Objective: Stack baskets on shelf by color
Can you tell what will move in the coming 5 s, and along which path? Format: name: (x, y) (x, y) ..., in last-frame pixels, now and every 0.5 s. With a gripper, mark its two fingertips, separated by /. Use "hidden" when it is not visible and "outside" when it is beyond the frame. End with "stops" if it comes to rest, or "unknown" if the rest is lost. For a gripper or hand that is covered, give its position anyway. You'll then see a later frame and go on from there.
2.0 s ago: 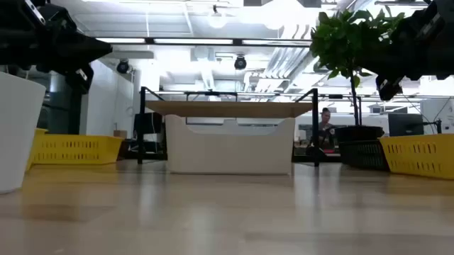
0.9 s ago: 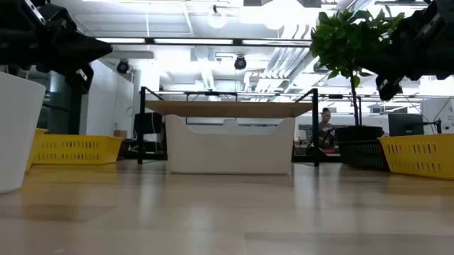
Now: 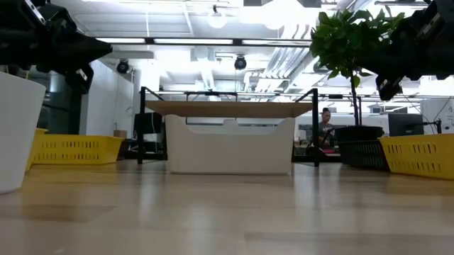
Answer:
robot's right gripper: (354, 61)/(354, 61) (354, 61)/(354, 61) (354, 61)/(354, 61) (354, 61)/(354, 61) (354, 61)/(354, 61) (354, 61)/(354, 61) (354, 61)/(354, 61) (358, 22)/(358, 22) (343, 68)/(345, 74) (361, 119)/(371, 125) (394, 126)/(404, 133)

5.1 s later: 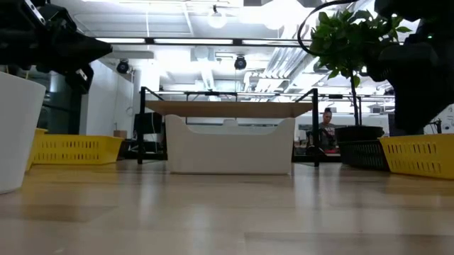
yellow slotted basket: (75, 149) (75, 149) (75, 149) (75, 149) (75, 149) (75, 149) (75, 149) (75, 149) (80, 142) (102, 107) (124, 72)
robot's left gripper: (111, 48)/(111, 48) (111, 48)/(111, 48) (111, 48)/(111, 48) (111, 48)/(111, 48) (112, 49)/(112, 49) (120, 27)/(118, 21) (109, 86)/(107, 80) (93, 124)/(93, 130) (85, 141)/(86, 149) (83, 136)/(83, 136) (117, 49)/(117, 49)
robot's right gripper: (398, 130)/(409, 136) (386, 121)/(397, 123) (369, 102)/(374, 101) (370, 86)/(372, 89) (336, 39)/(330, 51) (334, 40)/(329, 54) (334, 40)/(329, 54) (334, 43)/(329, 57) (334, 50)/(329, 63) (334, 49)/(329, 63) (344, 31)/(333, 51)

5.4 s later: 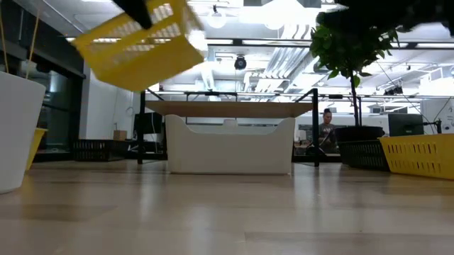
yellow slotted basket: (142, 44) (194, 59) (209, 57) (223, 53) (282, 54) (352, 57) (400, 63) (412, 74) (427, 81) (434, 101) (432, 125)
robot's left gripper: (157, 34)/(157, 34) (195, 55)/(195, 55) (198, 56)/(198, 56) (209, 49)/(208, 49) (228, 1)/outside outside outside outside outside stops
robot's right gripper: outside/(315, 15) (289, 17)/(272, 23) (263, 33)/(244, 34) (261, 44)/(253, 43) (263, 41)/(263, 41) (357, 57)/(357, 57) (428, 50)/(428, 50) (406, 63)/(406, 63) (406, 78)/(406, 78) (423, 92)/(423, 92) (418, 130)/(418, 130)

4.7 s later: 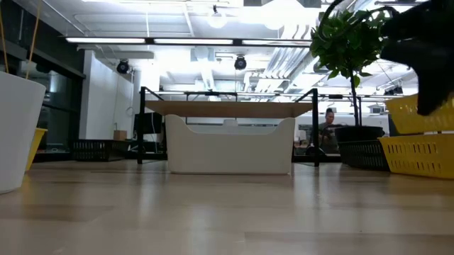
yellow slotted basket: (434, 113) (430, 127) (427, 138) (427, 147) stops
yellow slotted basket: (6, 151) (6, 151) (6, 151) (6, 151) (6, 151) (6, 151) (6, 151) (6, 151) (6, 151) (6, 151) (30, 117)
robot's left gripper: outside outside outside outside outside outside (160, 16)/(156, 8) (92, 71)/(87, 63) (24, 122)/(17, 121) (18, 144)/(9, 148) (12, 141)/(11, 141)
robot's right gripper: (422, 115)/(422, 115) (415, 131)/(415, 131) (417, 132)/(420, 131) (397, 93)/(410, 92) (340, 117)/(344, 116) (319, 103)/(322, 97) (328, 56)/(325, 66) (324, 50)/(317, 63) (323, 57)/(317, 69) stops

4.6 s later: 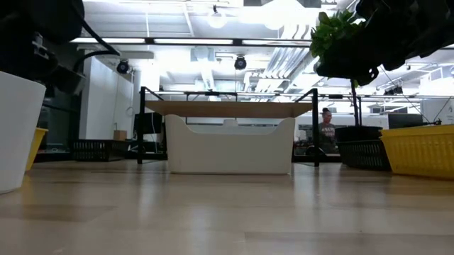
yellow slotted basket: (6, 151) (36, 108) (93, 67) (178, 44) (222, 42) (234, 37) (245, 31) (251, 25) (272, 27) (332, 42) (377, 53)
robot's left gripper: (18, 145)/(8, 150) (23, 128)/(23, 128) (118, 49)/(118, 49) (194, 25)/(194, 25) (221, 21)/(221, 21) (226, 17)/(226, 17) (237, 1)/(241, 1) outside outside outside outside
robot's right gripper: (323, 58)/(317, 70) (323, 58)/(317, 70) (311, 15)/(307, 36) outside/(270, 11) (257, 7)/(272, 9) (263, 12)/(277, 11) (271, 12)/(272, 11) (267, 12)/(267, 12) (272, 5)/(272, 5) (309, 43)/(309, 43) (401, 63)/(401, 63)

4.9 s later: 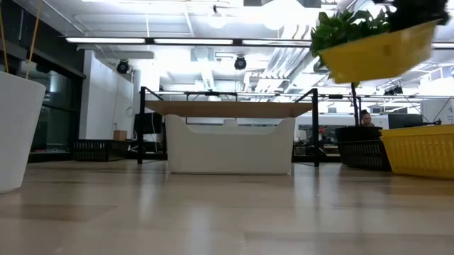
yellow slotted basket: (427, 147) (427, 147) (427, 147) (427, 147) (427, 147) (427, 147) (427, 149) (426, 151) (420, 152) (414, 152) (411, 152)
yellow slotted basket: (379, 54) (366, 50) (353, 47) hidden hidden hidden (439, 65) (429, 113) (422, 116) (414, 115) (411, 121)
yellow slotted basket: (428, 157) (428, 157) (428, 157) (428, 157) (428, 157) (428, 157) (428, 157) (427, 156) (421, 156) (414, 156) (412, 156)
robot's left gripper: outside (127, 40)/(133, 42) (134, 45)/(140, 48) (134, 45)/(140, 48) (134, 46)/(140, 48) (137, 46)/(141, 48) (145, 39)/(150, 41) stops
robot's right gripper: (386, 60)/(386, 60) (403, 76)/(403, 76) (378, 82)/(378, 82) outside outside outside (445, 64)/(445, 64) (436, 100)/(436, 100) (444, 108)/(444, 108) (438, 108)/(438, 108) (440, 115)/(441, 115)

